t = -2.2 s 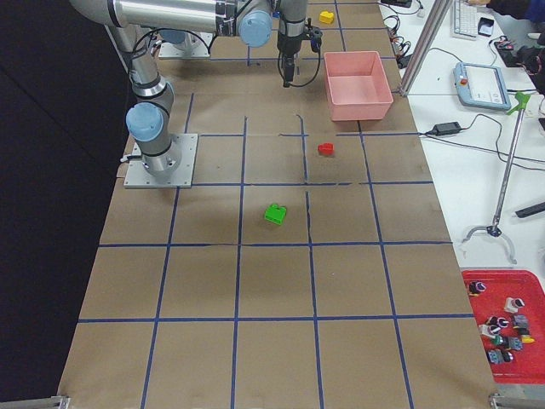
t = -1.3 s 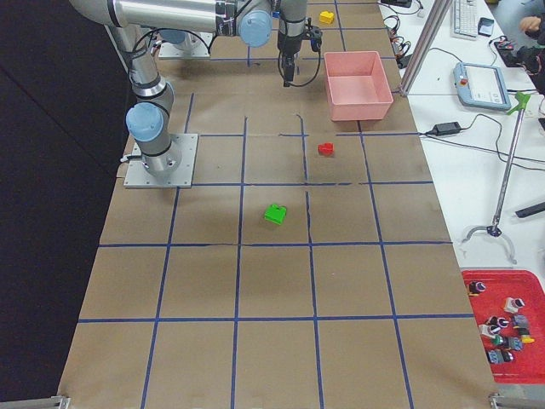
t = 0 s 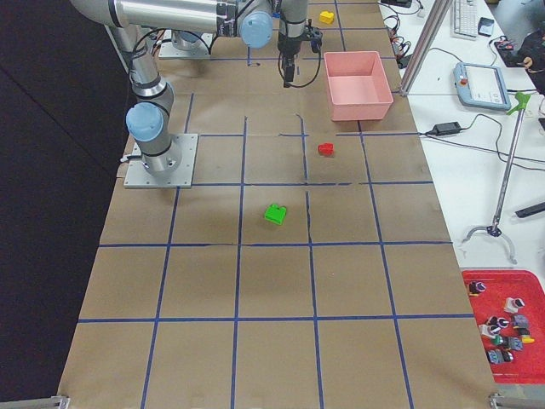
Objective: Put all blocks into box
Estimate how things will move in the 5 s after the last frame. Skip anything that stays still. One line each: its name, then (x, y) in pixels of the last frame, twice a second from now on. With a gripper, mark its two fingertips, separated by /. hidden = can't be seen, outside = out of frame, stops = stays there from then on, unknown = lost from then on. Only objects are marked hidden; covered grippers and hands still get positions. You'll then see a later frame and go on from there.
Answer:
blue block: hidden hidden (281, 14) (281, 14) (281, 14) (281, 14) (281, 14) (281, 14) (283, 10) (286, 3) (302, 3)
robot's left gripper: outside outside outside outside/(285, 5) (291, 8)/(284, 15) (290, 11)/(284, 18) (291, 13)/(284, 20) (290, 13)/(283, 19) (287, 16)/(283, 21) (290, 9)/(286, 14) outside
robot's right gripper: (285, 70)/(287, 88) (284, 74)/(285, 92) (287, 106)/(287, 125) (297, 145)/(296, 165) (287, 178)/(287, 199) (283, 191)/(282, 212) (282, 203)/(279, 224) (280, 205)/(277, 226) stops

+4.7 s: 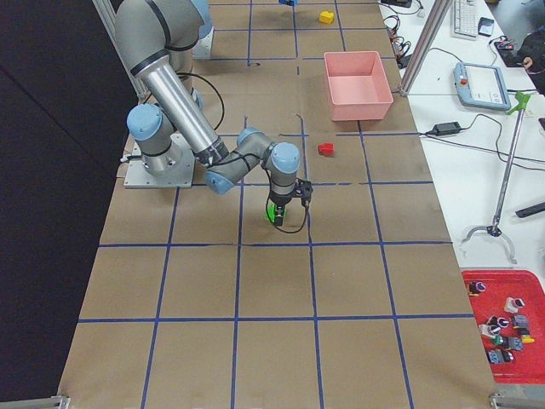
green block: (276, 214) (279, 213) (282, 211) (293, 198) (321, 158) (350, 118) (360, 89) (358, 67) (361, 58) (360, 77) (356, 101)
blue block: (288, 0) (312, 5) (335, 11) (352, 14) hidden hidden hidden (358, 82) stops
robot's left gripper: (294, 3)/(289, 8) outside outside/(341, 4) (360, 27)/(361, 34) (360, 56)/(363, 64) (360, 52)/(365, 63) (361, 17)/(365, 27) outside outside outside/(327, 2) (334, 7)/(327, 15)
robot's right gripper: (279, 206)/(277, 226) (276, 209)/(274, 224) (276, 208)/(274, 222) (292, 200)/(292, 214) (328, 172)/(331, 186) (359, 115)/(367, 127) (355, 73)/(364, 84) (353, 56)/(362, 67) (361, 52)/(370, 62) (361, 48)/(374, 62) (359, 52)/(370, 68)

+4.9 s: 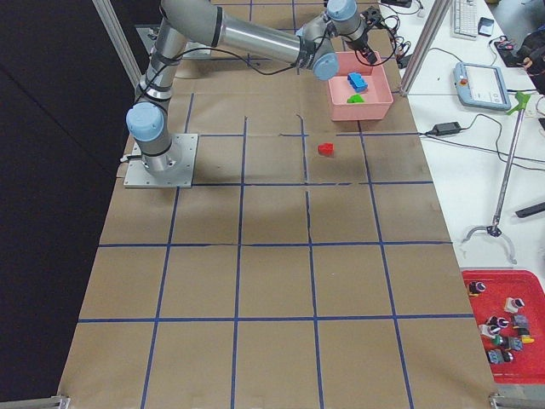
red block: (325, 149) (325, 149) (325, 149) (325, 149) (325, 149) (328, 147) (335, 138) (343, 130) (349, 114) (355, 92) (360, 70)
yellow block: hidden (326, 17) (328, 15) (330, 13) (331, 11) hidden hidden (357, 60) (355, 62) (351, 65) (348, 68)
robot's left gripper: (335, 4)/(327, 11) (332, 13)/(325, 20) (330, 16)/(323, 22) (329, 18)/(324, 23) (337, 7)/(333, 12) outside/(348, 1) (357, 21)/(357, 27) (355, 50)/(357, 58) (355, 49)/(359, 60) (353, 20)/(355, 31) outside/(325, 3)
robot's right gripper: (359, 50)/(372, 66) (353, 73)/(361, 90) (332, 112)/(336, 130) (330, 134)/(332, 151) (331, 141)/(332, 158) (329, 145)/(329, 158) (324, 150)/(325, 157) (334, 139)/(335, 145) (359, 113)/(362, 119) (371, 76)/(376, 82) (362, 63)/(367, 68)

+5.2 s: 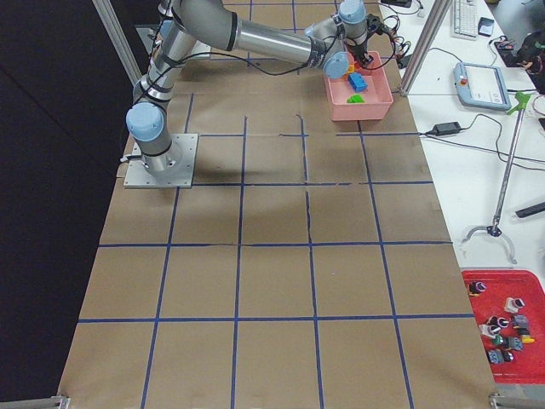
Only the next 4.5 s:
red block: (363, 61) (362, 63) (354, 68) (342, 74) (333, 78) stops
robot's right gripper: (358, 62)/(364, 67) (352, 56)/(366, 70) (351, 55)/(365, 68) (347, 53)/(360, 67) (313, 36)/(322, 52) (268, 36)/(271, 54) (261, 52)/(264, 69) stops

